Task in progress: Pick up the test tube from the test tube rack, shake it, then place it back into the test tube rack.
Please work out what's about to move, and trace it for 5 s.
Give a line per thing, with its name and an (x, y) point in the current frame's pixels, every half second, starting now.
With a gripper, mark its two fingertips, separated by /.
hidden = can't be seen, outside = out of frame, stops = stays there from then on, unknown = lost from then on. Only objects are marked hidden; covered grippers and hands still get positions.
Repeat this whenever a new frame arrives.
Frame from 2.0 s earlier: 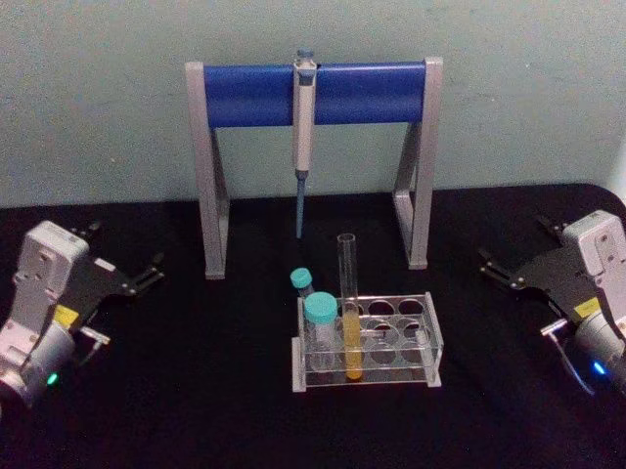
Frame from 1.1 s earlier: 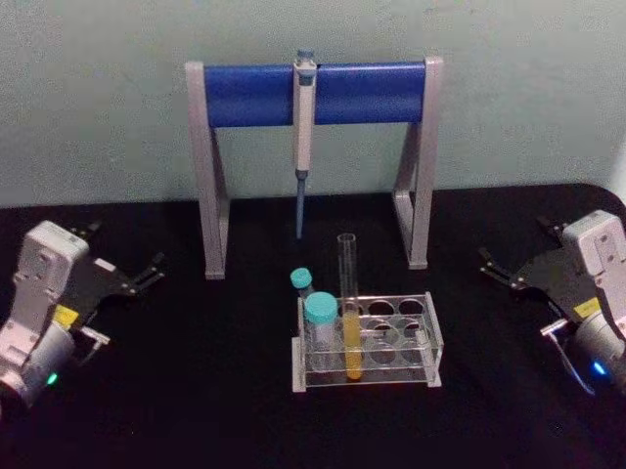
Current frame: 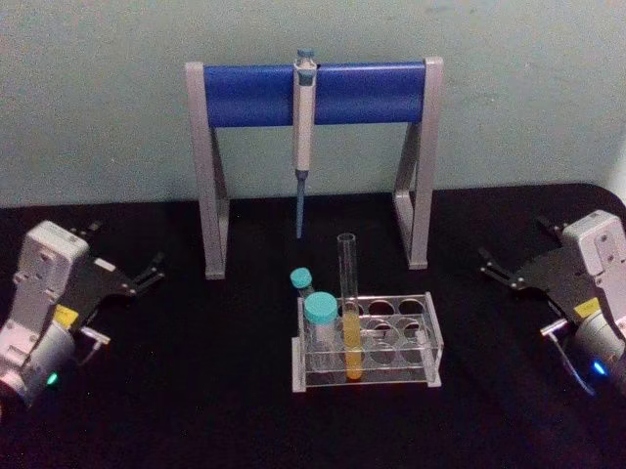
robot's right gripper: (485, 250)/(541, 220) (485, 250)/(541, 220) (483, 251)/(539, 220) (451, 262)/(505, 229) (400, 279)/(448, 244) (365, 298)/(403, 257) (347, 291)/(383, 251) (332, 291)/(366, 251) (328, 293)/(362, 253) (330, 290)/(361, 254) (339, 280)/(353, 262)

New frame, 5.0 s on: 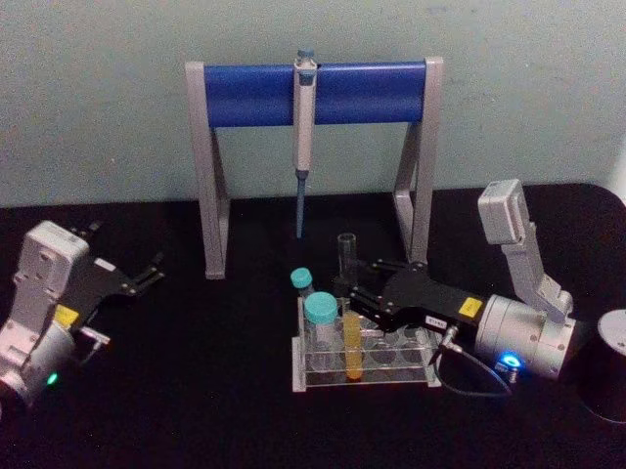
glass test tube with orange liquid: (350, 307) (351, 305) (351, 301) (355, 302) (361, 291) (371, 248) (385, 230) (401, 227) (397, 233) (377, 232) (386, 215)
robot's right gripper: (339, 280)/(353, 262) (343, 276)/(351, 267) (345, 274)/(353, 264) (350, 276)/(359, 265) (358, 271)/(366, 259) (370, 230)/(379, 218) (378, 196)/(388, 185) (391, 193)/(401, 182) (406, 216)/(416, 205) (372, 203)/(382, 192) (384, 189)/(395, 179)

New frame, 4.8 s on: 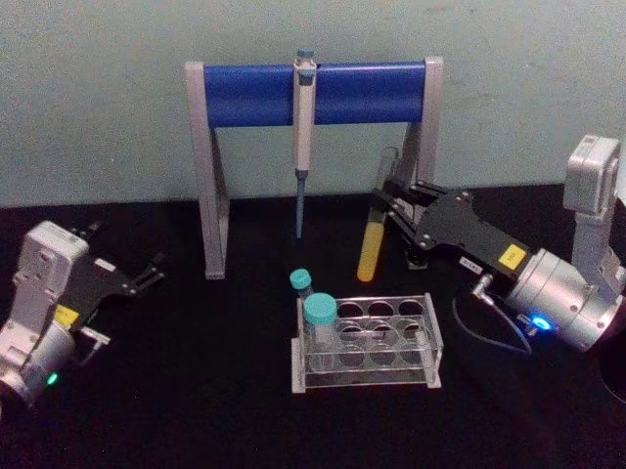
glass test tube with orange liquid: (378, 214) (398, 217) (382, 223) (371, 223) (377, 214) (400, 217) (389, 235) (379, 233) (384, 208) (391, 207) (392, 207)
robot's right gripper: (379, 190)/(389, 179) (396, 193)/(407, 183) (392, 222)/(402, 211) (372, 197)/(382, 186) (379, 189)/(390, 179) (399, 190)/(410, 179) (399, 228)/(410, 217) (372, 204)/(382, 193) (390, 182)/(401, 171) stops

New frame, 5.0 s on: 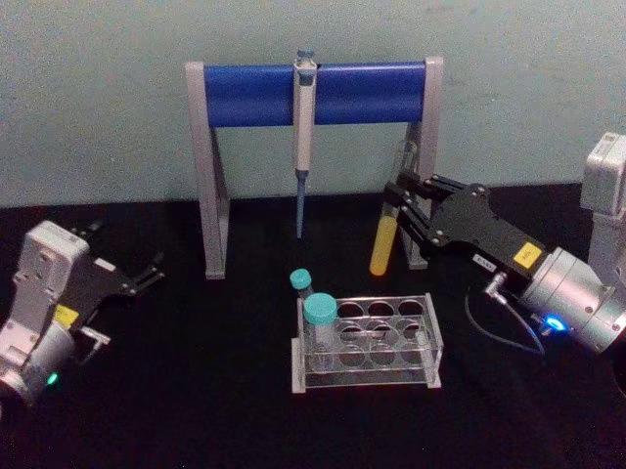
glass test tube with orange liquid: (392, 207) (392, 210) (381, 238) (374, 260) (371, 267) (368, 274) (365, 283) (362, 292) (359, 301) (356, 307) (355, 311)
robot's right gripper: (393, 183)/(404, 173) (393, 186)/(404, 175) (383, 213)/(392, 201) (375, 234)/(385, 224) (372, 240)/(382, 230) (368, 247)/(378, 237) (364, 257)/(373, 247) (359, 267)/(369, 257) (356, 275)/(365, 264) (353, 282)/(362, 272) (353, 285)/(362, 275)

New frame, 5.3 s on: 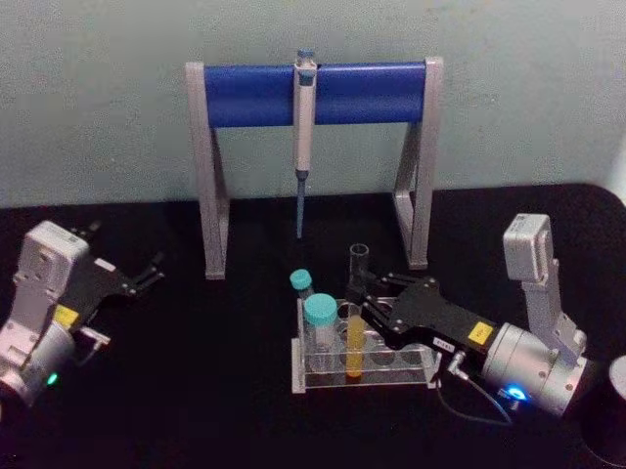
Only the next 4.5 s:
robot's right gripper: (353, 285)/(362, 275) (351, 287)/(363, 273) (341, 296)/(371, 264) (338, 301)/(375, 260) (347, 261)/(388, 216) (424, 205)/(483, 172) (453, 260)/(512, 238) (454, 288)/(510, 270) stops

